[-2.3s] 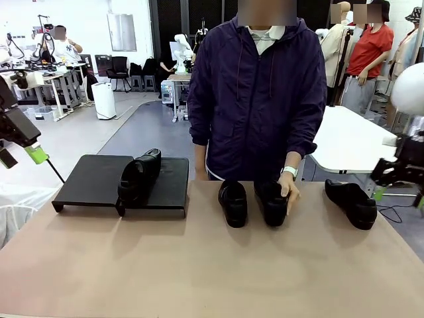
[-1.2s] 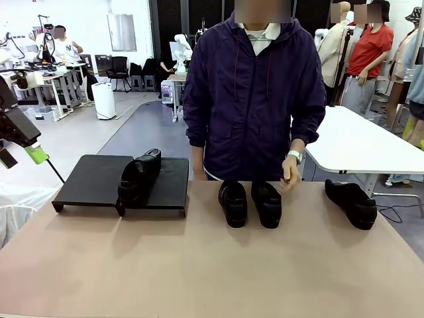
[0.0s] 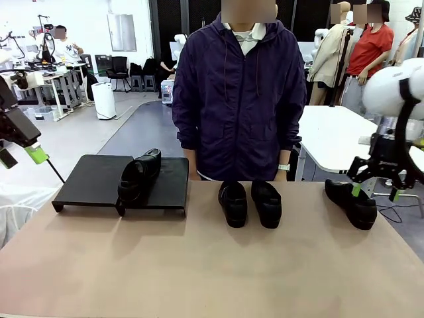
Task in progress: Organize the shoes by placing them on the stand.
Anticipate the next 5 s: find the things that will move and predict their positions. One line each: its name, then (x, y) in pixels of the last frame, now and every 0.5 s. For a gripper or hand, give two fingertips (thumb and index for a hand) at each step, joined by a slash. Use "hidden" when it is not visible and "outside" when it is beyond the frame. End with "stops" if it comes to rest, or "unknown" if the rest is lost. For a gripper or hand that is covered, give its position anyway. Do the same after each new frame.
black leather shoe with buckle: (352, 203) (352, 203) (352, 203) (352, 203) (352, 203) (352, 203) (352, 203) (356, 196) (369, 194) (399, 200) (403, 202)
hand on the left: (200, 183)/(196, 191) (200, 183)/(196, 191) (205, 183)/(200, 191) (211, 184)/(207, 191) stops
hand on the right: (276, 185)/(278, 192) (278, 186)/(280, 193) (282, 187)/(285, 194) (289, 187)/(291, 194) stops
robot's right gripper: (392, 201)/(358, 195) (378, 195)/(346, 192) (366, 192)/(337, 189) (365, 194)/(336, 191) (361, 195)/(335, 193) (358, 198)/(337, 196) (352, 201)/(344, 201) (349, 199)/(348, 199) (374, 184)/(372, 184) outside (418, 199)/(416, 199)

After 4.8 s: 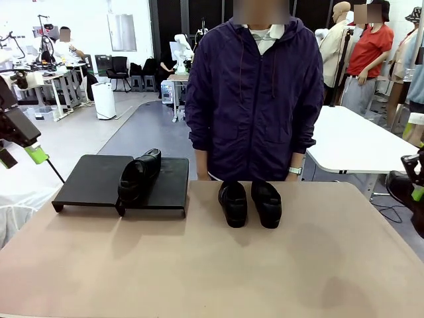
black leather shoe with buckle: (416, 203) (384, 202) (331, 223) (262, 261) (229, 270) (219, 270) stops
robot's right gripper: (419, 199)/(418, 198) (400, 193)/(398, 193) (314, 214)/(312, 214) (247, 257)/(246, 257) (213, 266)/(212, 266) (208, 264)/(205, 264) (214, 262)/(195, 261) (232, 229)/(196, 223) (347, 196)/(305, 181) outside/(403, 173) outside/(397, 170)

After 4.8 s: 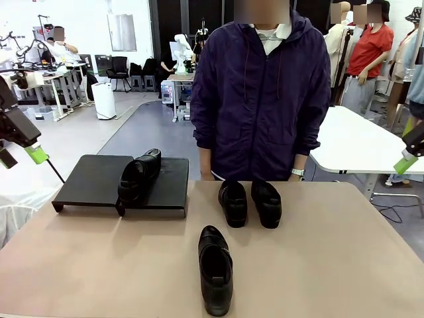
robot's left gripper: (41, 162)/(15, 165) (41, 162)/(15, 165) (77, 166)/(50, 165) (180, 222)/(144, 211) (176, 217)/(140, 207) (191, 226)/(151, 223) (207, 251)/(169, 256) (209, 257)/(173, 264) (209, 269)/(174, 275) (206, 273)/(181, 276) (200, 274)/(193, 275)

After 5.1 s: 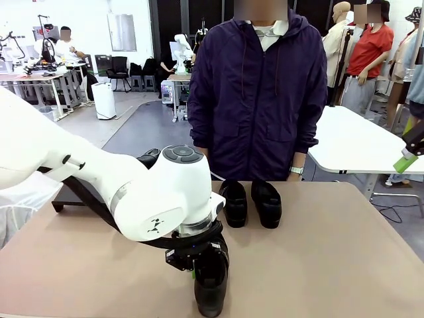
black leather shoe with buckle: (212, 271) (209, 265) (200, 234) (190, 203) (180, 172) (166, 164) (168, 166) (164, 166) (164, 170) (169, 172) (169, 175)
robot's left gripper: (198, 274)/(195, 274) (197, 265)/(195, 266) (180, 199)/(179, 199) (175, 198)/(173, 198) (165, 179)/(163, 179) (150, 170)/(149, 170) (152, 172)/(151, 172) (149, 174)/(148, 174) (151, 177)/(150, 177) (156, 177)/(155, 177) (156, 176)/(154, 176)

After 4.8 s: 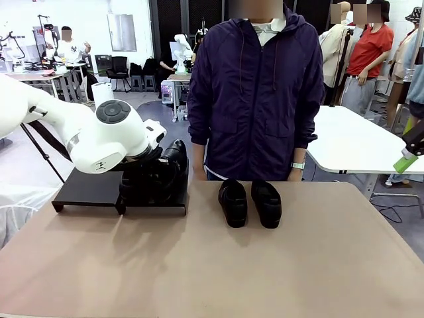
hand on the left: (207, 181)/(202, 189) (207, 181)/(203, 189) (207, 181)/(202, 189) (206, 181)/(201, 189) (206, 181)/(202, 189) (207, 181)/(203, 189) (209, 181)/(204, 189) (211, 181)/(207, 189) (215, 181)/(211, 189) (211, 181)/(207, 189) (207, 182)/(203, 190)
robot's left gripper: (156, 176)/(154, 176) (161, 176)/(152, 177) (168, 170)/(146, 173) (166, 157)/(138, 158) (101, 174)/(72, 175) (56, 168)/(27, 168) stops
robot's right gripper: outside/(397, 171) outside/(397, 171) outside/(397, 171) outside/(397, 171) outside/(397, 171) outside/(397, 171) outside/(397, 171) outside/(397, 171) outside/(396, 171) (355, 196)/(315, 188) (280, 212)/(244, 214)

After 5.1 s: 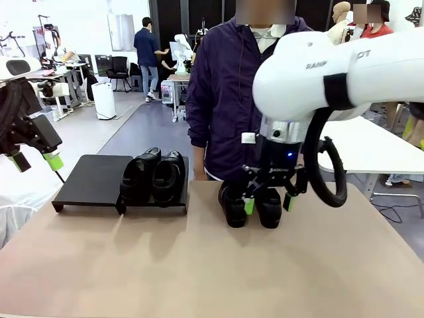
robot's right gripper: (287, 209)/(251, 210) (273, 205)/(240, 208) (264, 192)/(238, 195) (264, 190)/(238, 193) (259, 188)/(234, 188) (257, 191)/(232, 191) (258, 194)/(233, 194) (255, 196)/(232, 196) (249, 198)/(238, 198) (245, 198)/(244, 198) (245, 197)/(244, 197)

